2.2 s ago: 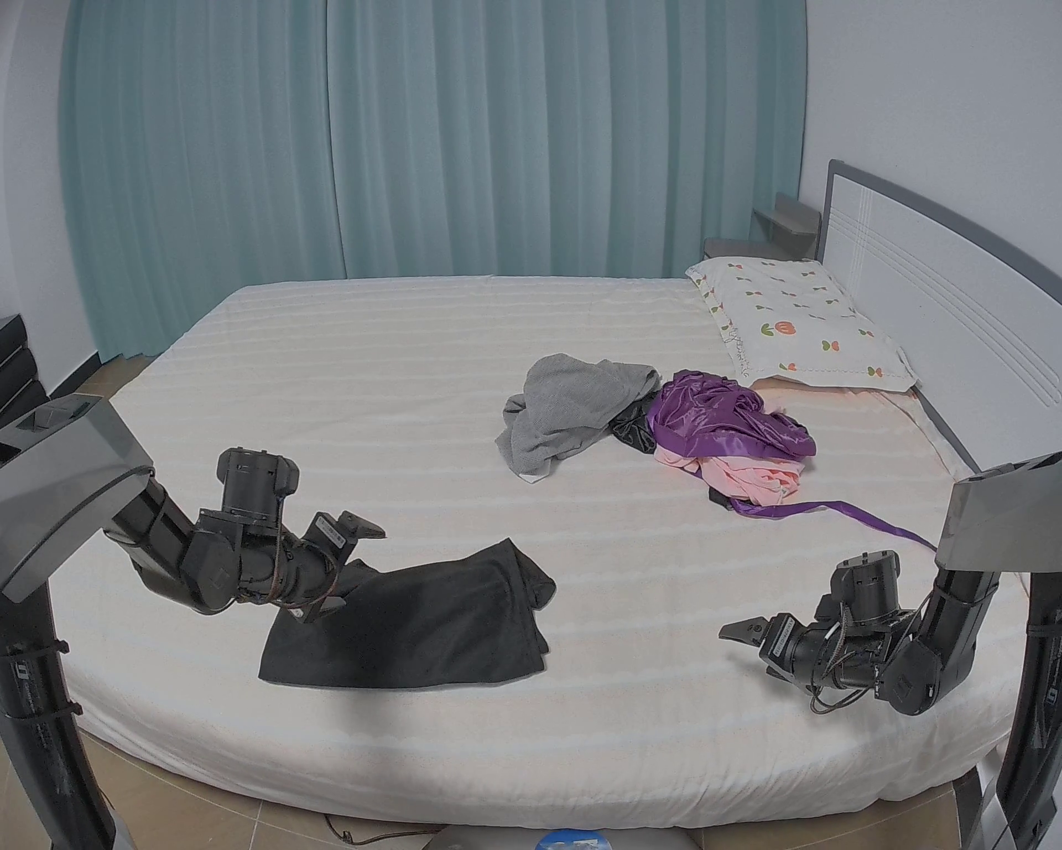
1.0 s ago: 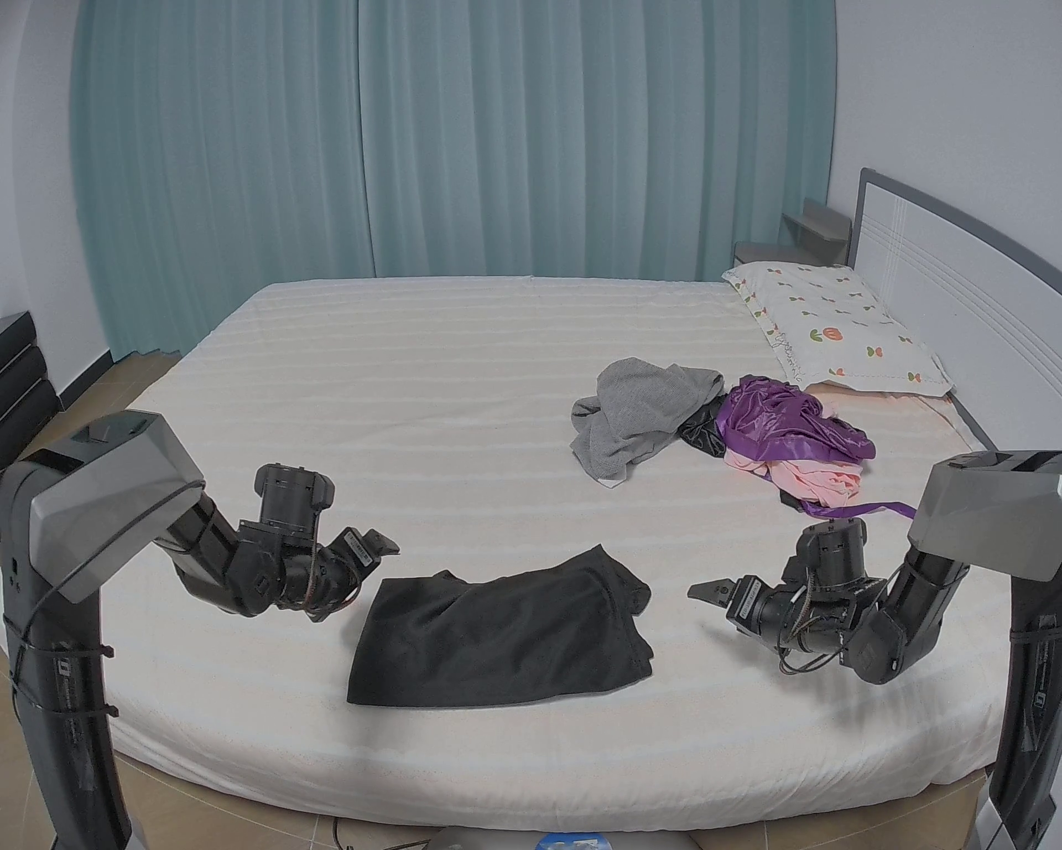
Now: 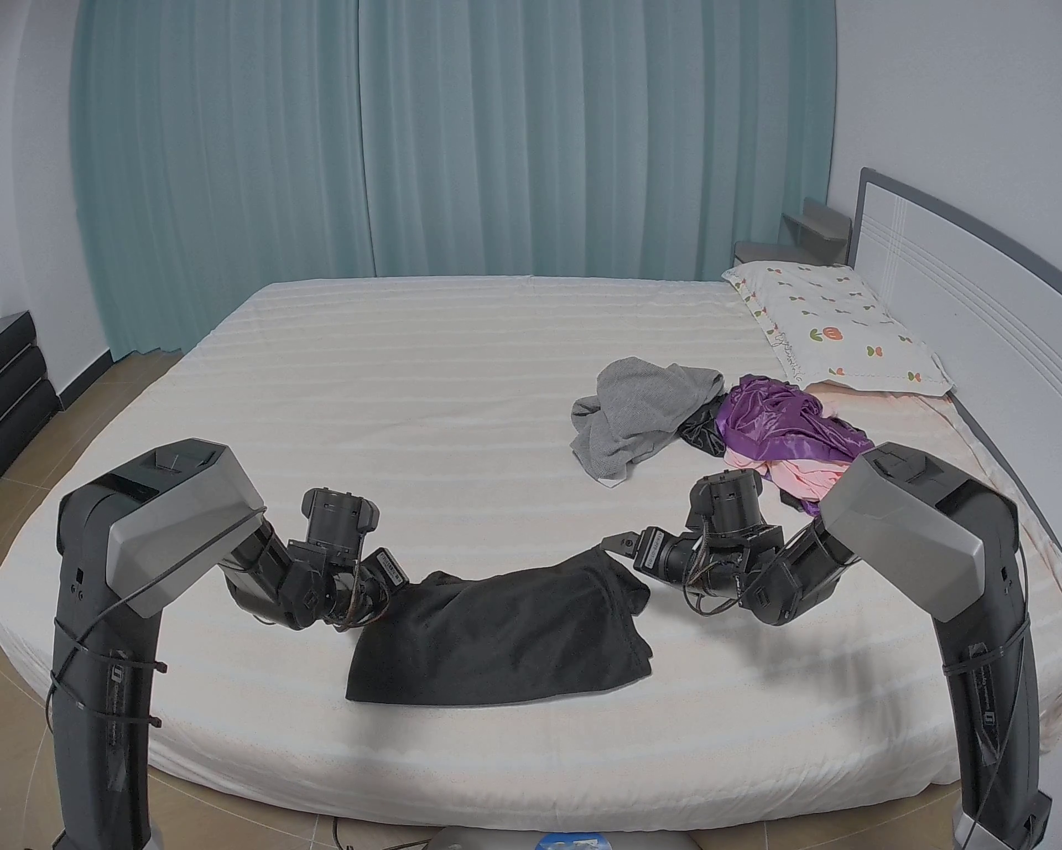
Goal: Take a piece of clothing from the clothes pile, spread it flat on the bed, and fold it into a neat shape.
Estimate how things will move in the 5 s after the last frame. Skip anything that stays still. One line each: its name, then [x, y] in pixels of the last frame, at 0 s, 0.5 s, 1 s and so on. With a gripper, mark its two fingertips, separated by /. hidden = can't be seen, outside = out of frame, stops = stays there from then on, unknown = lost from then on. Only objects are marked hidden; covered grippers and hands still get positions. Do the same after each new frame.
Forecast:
robot's left gripper: [382, 591]/[386, 588] [376, 587]/[379, 584] [366, 587]/[369, 584] [362, 588]/[365, 585] [341, 602]/[380, 565] [328, 614]/[374, 563] [316, 610]/[357, 556] stops
robot's right gripper: [607, 544]/[661, 570] [578, 549]/[634, 567] [610, 555]/[613, 556] [621, 546]/[624, 547] [598, 536]/[650, 559] [620, 620]/[679, 635] [608, 626]/[668, 635] [610, 642]/[635, 642] [630, 649]/[634, 649] [635, 668]/[652, 667] [596, 573]/[655, 592]

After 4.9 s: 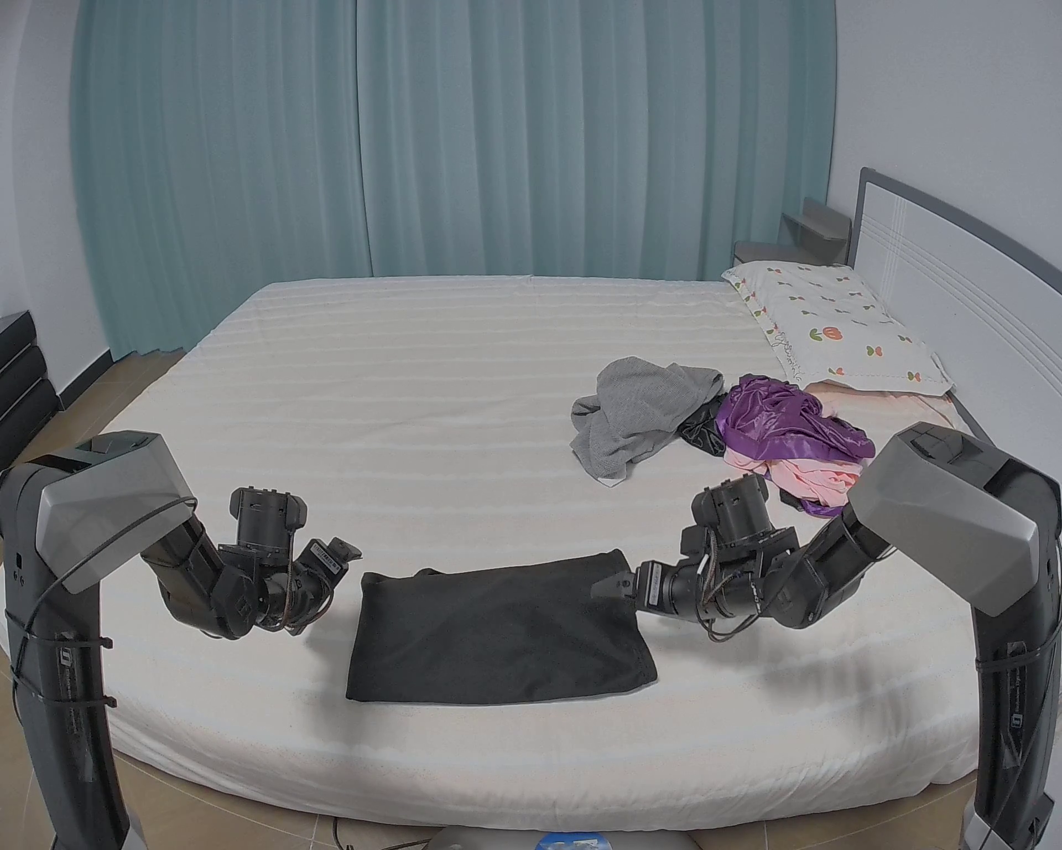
robot's left gripper: [316, 611]/[357, 556] [317, 614]/[359, 560] [317, 615]/[360, 561] [323, 617]/[367, 564] [331, 619]/[381, 574] [354, 630]/[411, 596] [390, 621]/[395, 619] [386, 620]/[392, 616] [384, 620]/[390, 616] [384, 619]/[389, 615] [376, 617]/[382, 613]
robot's right gripper: [598, 593]/[659, 609] [586, 539]/[642, 560] [610, 550]/[613, 552] [602, 538]/[638, 557] [628, 549]/[681, 583] [718, 576]/[761, 622] [753, 575]/[789, 627] [748, 591]/[781, 645] [746, 597]/[778, 649] stops

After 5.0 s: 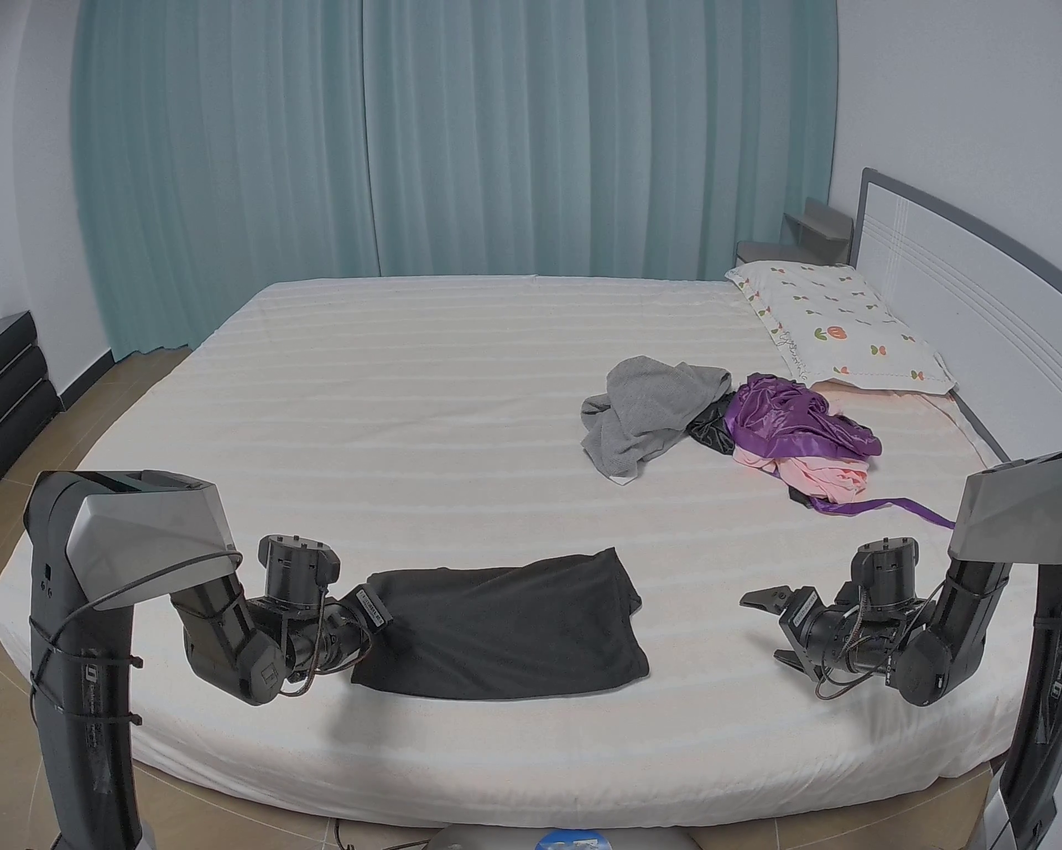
black garment: [503, 629] [494, 632] [489, 636] [484, 639] stops
robot's left gripper: [376, 617]/[382, 613] [366, 612]/[371, 608] [359, 616]/[365, 612] [356, 618]/[361, 613] [361, 624]/[366, 620] [343, 644]/[388, 608] [337, 644]/[387, 601] [327, 631]/[374, 584] [289, 560]/[335, 501] [146, 500]/[194, 433] outside/[17, 539]
robot's right gripper: [744, 601]/[777, 653] [744, 602]/[777, 653] [743, 602]/[776, 653] [744, 602]/[776, 653] [743, 602]/[776, 654] [743, 603]/[776, 654] [743, 604]/[776, 655] [746, 595]/[778, 647] [817, 525]/[847, 581] [933, 548]/[967, 571] [1016, 676]/outside

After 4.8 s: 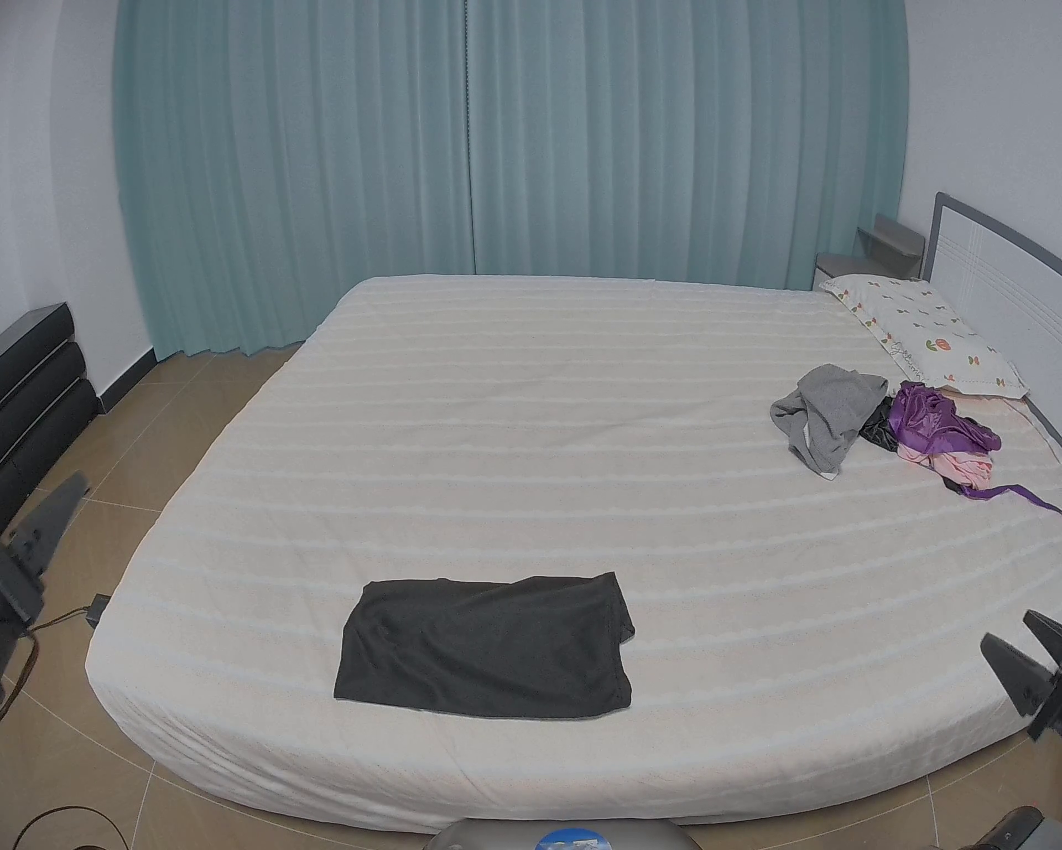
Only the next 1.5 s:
robot's left gripper: [39, 526]/[83, 482] outside outside [13, 687]/[79, 709]
robot's right gripper: [983, 635]/[1024, 616] [1047, 695]/outside [1058, 662]/outside [1012, 699]/outside

